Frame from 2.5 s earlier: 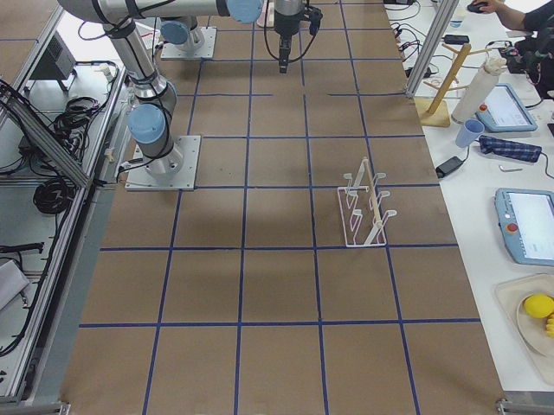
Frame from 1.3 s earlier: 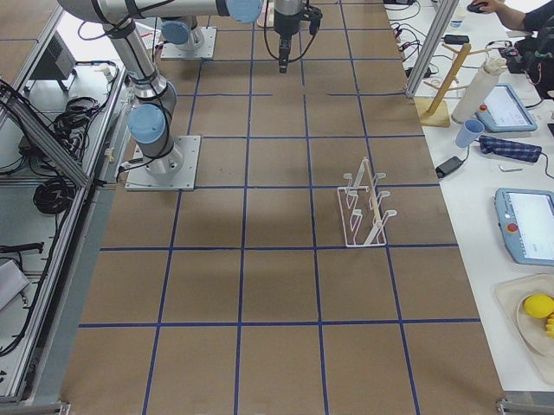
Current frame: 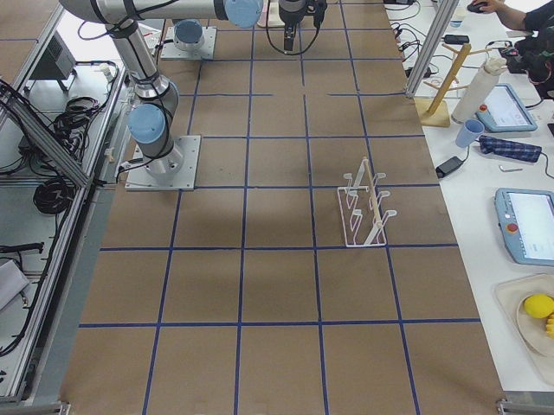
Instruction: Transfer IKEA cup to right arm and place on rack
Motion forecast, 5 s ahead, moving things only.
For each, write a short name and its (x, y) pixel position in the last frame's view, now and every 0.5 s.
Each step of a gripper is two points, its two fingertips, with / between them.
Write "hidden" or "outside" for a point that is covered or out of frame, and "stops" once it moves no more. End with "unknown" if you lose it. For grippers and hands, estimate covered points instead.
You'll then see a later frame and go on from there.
robot's right gripper: (293, 20)/(289, 45) outside/(291, 27) outside/(293, 26) outside/(293, 21) outside/(292, 18) outside/(292, 17) outside/(293, 17) outside/(296, 10) outside/(294, 2) outside/(295, 4) outside/(295, 7)

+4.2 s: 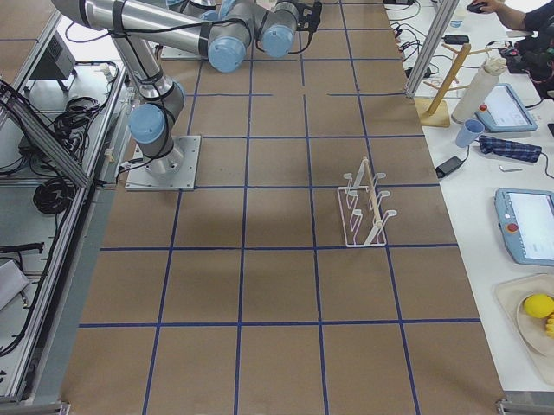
robot's left gripper: outside outside outside (291, 1)/(291, 1) (290, 0)/outside outside outside outside outside (286, 4)/outside (283, 10)/outside
robot's right gripper: outside/(294, 2) outside/(295, 6) outside/(296, 7) outside/(297, 13) outside/(296, 19) outside/(293, 16) outside/(289, 12) outside/(288, 10) outside/(290, 6) outside/(290, 5) outside/(296, 9)

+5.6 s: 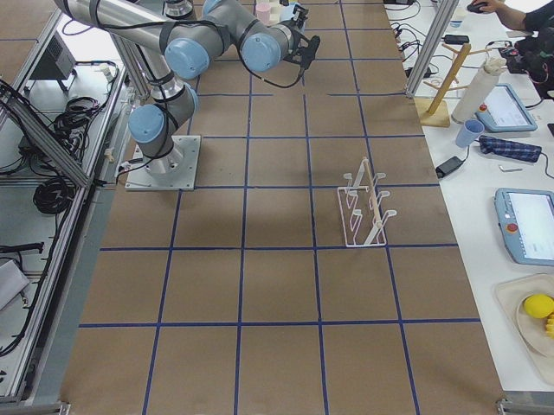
light blue cup: (291, 15) (298, 63) (305, 112) (317, 139) (332, 158) (340, 170) (342, 174) (345, 177) (343, 180) stops
robot's left gripper: (289, 4)/outside (287, 8)/outside (296, 6)/(304, 10) outside outside stops
robot's right gripper: (306, 17)/(298, 36) (296, 54)/(292, 75) (306, 97)/(310, 114) (333, 133)/(340, 148) (344, 151)/(351, 166) (346, 156)/(353, 170) (351, 161)/(358, 176) (350, 164)/(357, 178) (349, 167)/(355, 181) (348, 170)/(354, 185) (347, 167)/(355, 187)

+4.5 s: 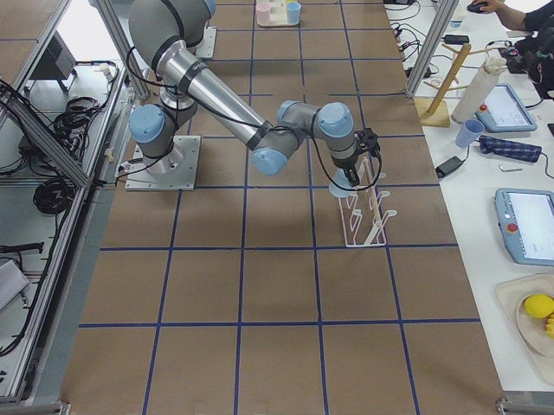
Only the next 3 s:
robot's right gripper: (348, 170)/(354, 185) (347, 167)/(355, 186) (346, 157)/(354, 180) (327, 122)/(330, 146) (305, 83)/(304, 103) (283, 60)/(279, 77) (275, 59)/(271, 76)

